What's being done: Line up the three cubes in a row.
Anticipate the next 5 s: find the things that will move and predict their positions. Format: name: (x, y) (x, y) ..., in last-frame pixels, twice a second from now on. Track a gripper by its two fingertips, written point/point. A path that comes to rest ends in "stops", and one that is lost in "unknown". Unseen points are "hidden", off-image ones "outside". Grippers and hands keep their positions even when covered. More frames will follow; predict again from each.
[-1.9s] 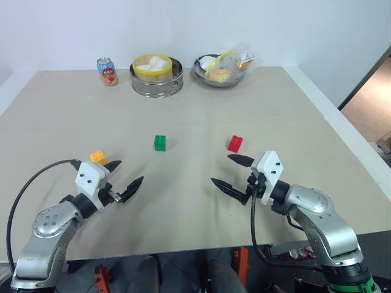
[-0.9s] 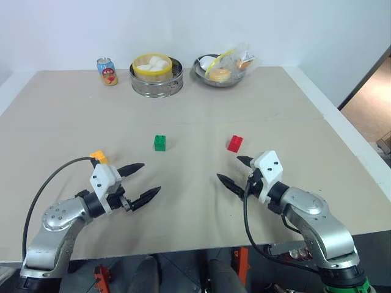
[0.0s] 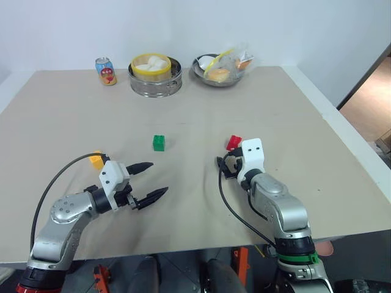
red cube: (234, 143) (235, 143) (236, 143) (235, 141) (207, 151) (191, 169) (185, 176) (183, 175) (184, 180) stops
left gripper: (154, 164)/(169, 187) (157, 168)/(171, 194) (161, 173)/(173, 200) (163, 175)/(174, 203) (159, 175)/(171, 203) (155, 178)/(166, 206) (152, 181)/(164, 209) (152, 180)/(164, 207) (152, 176)/(164, 204) (133, 146)/(153, 167) (132, 140)/(155, 152)
right gripper: (240, 152)/(218, 157) (242, 149)/(222, 152) (243, 147)/(227, 146) (242, 145)/(229, 142) (208, 150)/(199, 158) (189, 164)/(185, 179) (184, 170)/(181, 187) (182, 169)/(178, 185) (180, 162)/(180, 185) (176, 149)/(175, 179) (177, 142)/(174, 173)

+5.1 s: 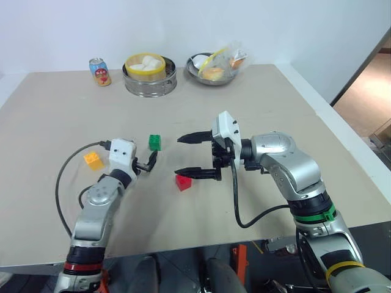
green cube: (155, 143) (155, 143) (156, 142) (156, 142) (157, 141) (147, 148) (152, 182) stops
left gripper: (133, 140)/(156, 150) (140, 143)/(164, 148) (143, 142)/(165, 145) (147, 140)/(164, 141) (150, 139)/(163, 139) (143, 142)/(152, 149) (151, 173)/(155, 186) (153, 173)/(156, 187) (153, 175)/(156, 188) (146, 169)/(151, 184) (128, 153)/(139, 173)
right gripper: (177, 140)/(174, 172) (179, 138)/(175, 169) (183, 137)/(178, 165) (187, 135)/(181, 163) (191, 134)/(183, 161) (191, 135)/(185, 162) (192, 142)/(188, 169) (193, 149)/(192, 179) (192, 157)/(194, 189) stops

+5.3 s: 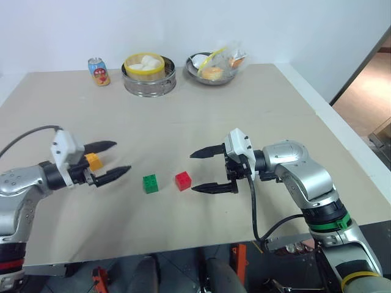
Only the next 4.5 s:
yellow cube: (93, 161) (94, 160) (94, 160) (97, 159) (106, 156) (113, 168) (118, 187) (116, 189) (113, 190) (112, 190)
left gripper: (117, 143)/(131, 167) (80, 144)/(106, 149) (71, 154)/(98, 149) (84, 156)/(106, 154) (98, 151)/(114, 153) (110, 160)/(120, 168) (119, 178)/(124, 191) (117, 179)/(122, 195) (116, 180)/(121, 199) (117, 178)/(120, 203)
right gripper: (189, 156)/(191, 189) (189, 155)/(191, 187) (189, 153)/(191, 185) (189, 152)/(190, 183) (189, 150)/(190, 182) (192, 150)/(193, 182) (195, 151)/(197, 183) (197, 153)/(198, 184) stops

